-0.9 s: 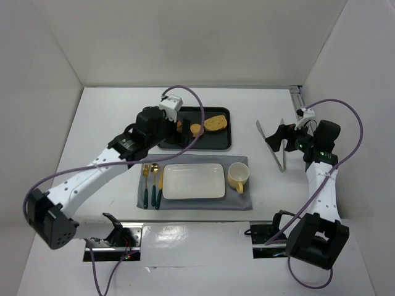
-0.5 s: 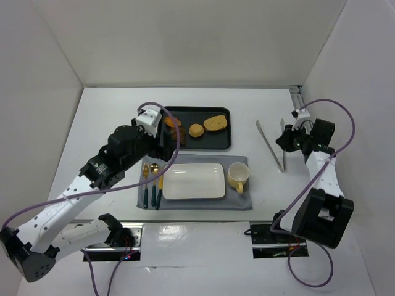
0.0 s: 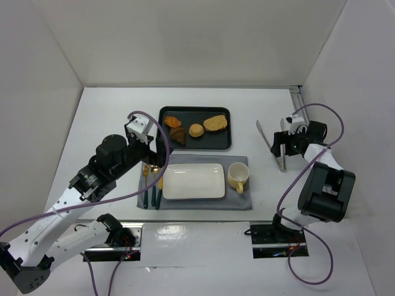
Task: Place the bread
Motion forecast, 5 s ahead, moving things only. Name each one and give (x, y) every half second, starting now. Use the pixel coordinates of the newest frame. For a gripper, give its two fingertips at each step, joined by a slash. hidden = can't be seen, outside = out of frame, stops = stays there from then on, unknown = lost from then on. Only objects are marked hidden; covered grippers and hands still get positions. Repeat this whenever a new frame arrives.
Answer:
metal tongs: (276, 145) (276, 145) (276, 144) (276, 143) (277, 135) (261, 122) (243, 122) (234, 128) (233, 131) stops
right gripper: (272, 152)/(288, 154) (272, 156)/(288, 157) (270, 153)/(286, 154) (272, 150)/(283, 152) (276, 142)/(283, 144) (263, 129)/(267, 126) (244, 129)/(247, 121) (234, 133)/(238, 126) (232, 135)/(236, 128) stops

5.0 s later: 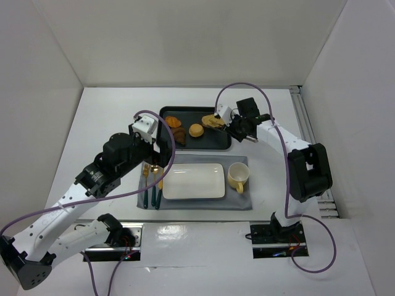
bread slice: (214, 121) (215, 121) (215, 121) (215, 119) (197, 139) (193, 171) (195, 184) stops
metal tongs: (231, 131) (231, 130) (231, 129) (233, 127) (226, 147) (225, 172) (226, 183) (225, 184) (229, 159) (263, 139) (276, 142)
left gripper: (164, 166)/(172, 149) (164, 166)/(172, 149) (164, 166)/(172, 149) (164, 166)/(172, 149) (162, 164)/(169, 148) (159, 162)/(163, 146) (159, 162)/(163, 146) (159, 162)/(163, 146) (159, 162)/(163, 147) stops
right gripper: (231, 134)/(234, 129) (231, 133)/(234, 129) (231, 133)/(235, 128) (234, 131)/(237, 127) (230, 150)/(232, 145) (228, 174)/(228, 169) (227, 186)/(225, 180) (226, 187)/(225, 180) (234, 165)/(236, 157) (264, 147)/(271, 142) (275, 149)/(284, 147)

